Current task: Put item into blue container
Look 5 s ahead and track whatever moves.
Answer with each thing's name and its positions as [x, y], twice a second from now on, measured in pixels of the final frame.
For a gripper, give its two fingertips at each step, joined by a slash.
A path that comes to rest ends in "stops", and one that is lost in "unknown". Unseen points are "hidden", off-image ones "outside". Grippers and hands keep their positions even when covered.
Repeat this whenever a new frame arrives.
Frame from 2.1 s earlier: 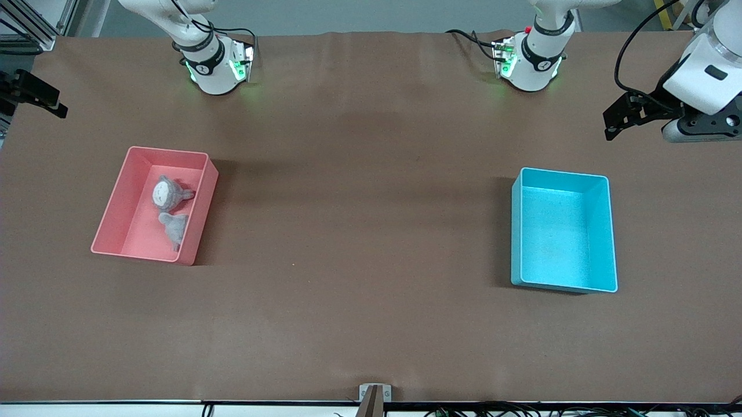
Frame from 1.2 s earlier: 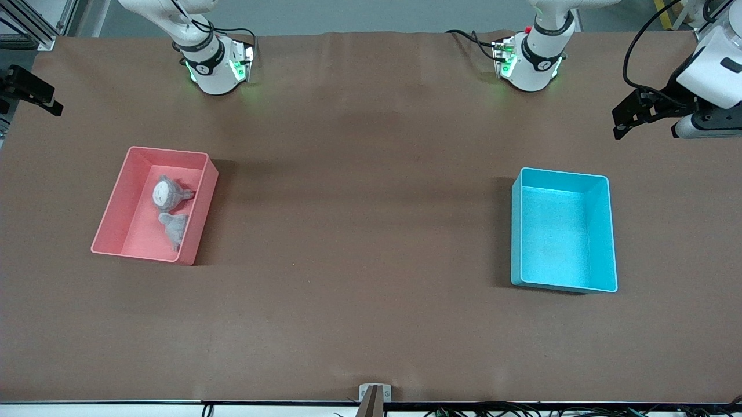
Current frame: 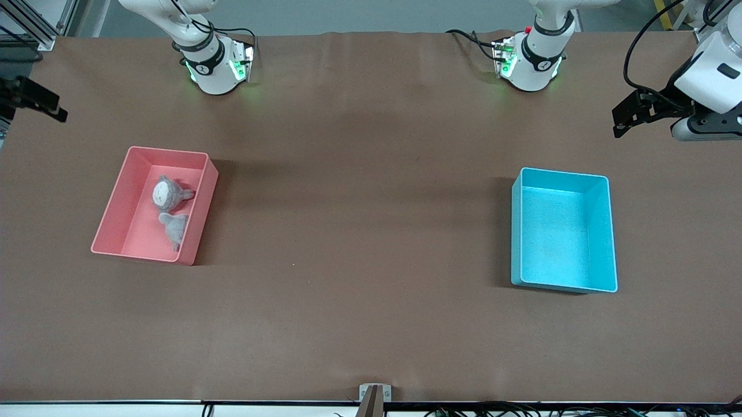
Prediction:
gray plush toy with white face: [170, 193] [170, 193] [170, 193] [170, 193] [170, 193] [138, 185] [220, 179] [308, 191] [370, 204] [370, 217] [370, 220]
robot's left gripper: [617, 134]/[670, 133] [616, 134]/[669, 133] [616, 134]/[669, 132] [616, 132]/[669, 131] [616, 133]/[669, 132] [615, 135]/[667, 133] [614, 136]/[666, 135] [606, 144]/[657, 144] [566, 165]/[612, 168] [488, 203]/[527, 200] [430, 213]/[463, 204]
robot's right gripper: [17, 117]/[65, 120] [64, 188]/[102, 193] [123, 194]/[154, 198] [146, 194]/[174, 198] [158, 194]/[173, 197] [129, 186]/[143, 190] [203, 175]/[217, 184] [328, 174]/[338, 186] [371, 196]/[378, 207] [363, 202]/[375, 222] [273, 216]/[298, 240]

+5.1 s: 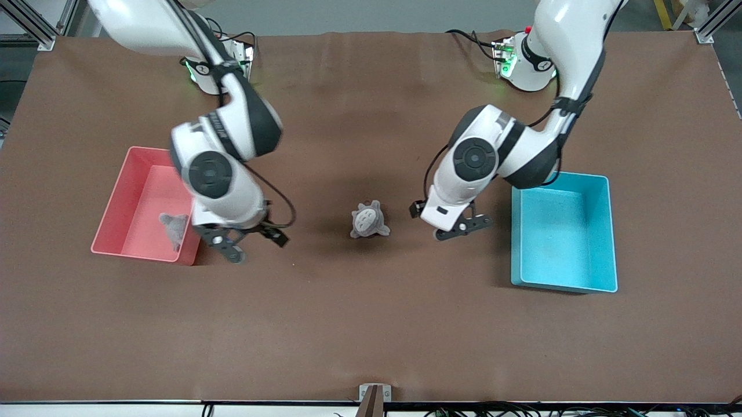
gray plush toy with white face: [370, 220] [370, 220] [369, 221] [398, 225] [461, 230] [548, 225] [572, 232] [572, 246] stops
gray plush toy with white face: [174, 228] [174, 228] [174, 228] [175, 228] [176, 228] [176, 229] [175, 230] [166, 230] [152, 227] [238, 221] [340, 210]
robot's left gripper: [421, 214]/[453, 204] [362, 218]/[391, 208] [355, 223]/[379, 215] [370, 227]/[379, 224] [460, 226]/[470, 224] [570, 222]/[579, 221] [572, 223]/[600, 219] [567, 229]/[605, 224] [527, 222]/[564, 216] [455, 219]/[490, 208] [427, 225]/[458, 212]
robot's right gripper: [252, 217]/[279, 239] [144, 218]/[174, 228] [153, 225]/[173, 231] [163, 224]/[179, 230] [170, 223]/[183, 228] [178, 226]/[180, 227] [178, 226]/[180, 227] [164, 230]/[166, 231] [145, 224]/[148, 225] [230, 217]/[233, 220] [340, 203]/[343, 206]

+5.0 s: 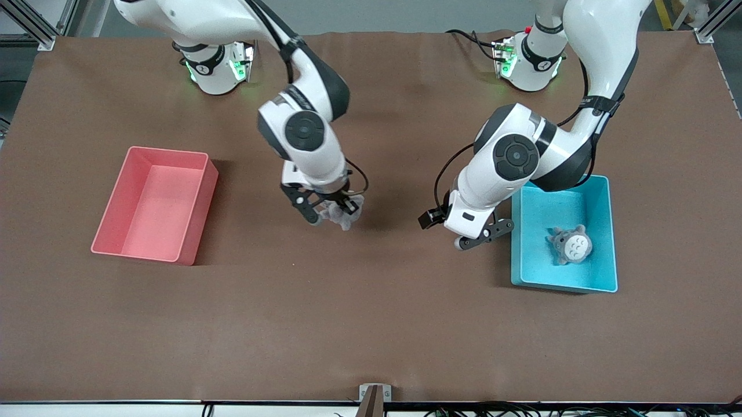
gray plush toy with white face: [342, 210] [347, 213] [353, 217] [358, 220] [358, 222] [358, 223] [422, 219] [491, 215] [560, 210] [557, 207] [544, 203]
robot's left gripper: [427, 225]/[458, 212] [425, 229]/[455, 215] [421, 233]/[450, 218] [378, 234]/[402, 217] [350, 227]/[372, 210] [352, 224]/[366, 213] [401, 241]/[412, 234] [502, 225]/[508, 223] [571, 205]/[581, 203] [581, 213]/[618, 204] [621, 204]/[666, 191]
robot's right gripper: [341, 203]/[344, 206] [367, 215]/[369, 217] [355, 219]/[369, 237] [276, 231]/[302, 253] [152, 231]/[190, 238] [75, 207]/[117, 208] [51, 187]/[96, 189] [23, 182]/[72, 186] [31, 169]/[79, 172] [29, 159]/[77, 163] [20, 148]/[69, 151]

